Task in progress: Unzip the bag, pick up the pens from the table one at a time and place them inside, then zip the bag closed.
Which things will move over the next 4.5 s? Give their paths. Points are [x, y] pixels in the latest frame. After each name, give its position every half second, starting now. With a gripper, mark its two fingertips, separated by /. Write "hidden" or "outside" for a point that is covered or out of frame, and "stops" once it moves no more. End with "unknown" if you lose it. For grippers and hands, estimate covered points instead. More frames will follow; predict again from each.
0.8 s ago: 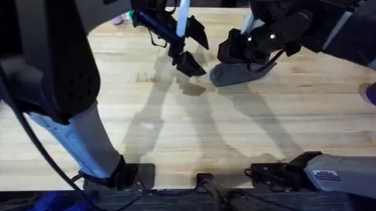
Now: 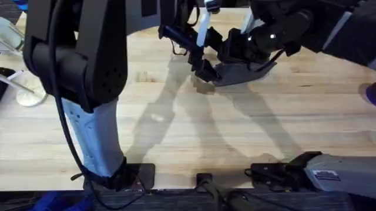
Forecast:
robot's left gripper: [227, 56]/[224, 77] [227, 68]/[227, 68] [228, 68]/[228, 68] [228, 68]/[228, 68] [230, 69]/[230, 69] [231, 69]/[231, 69] [230, 70]/[230, 70] [229, 69]/[229, 69] [228, 59]/[227, 79] [216, 45]/[220, 68]
robot's right gripper: [223, 58]/[223, 58] [224, 58]/[224, 58] [237, 53]/[237, 53] [265, 49]/[265, 49] [284, 52]/[284, 52] [282, 63]/[282, 63] [286, 51]/[296, 58] [293, 31]/[322, 44] [288, 28]/[319, 38] [288, 35]/[320, 43]

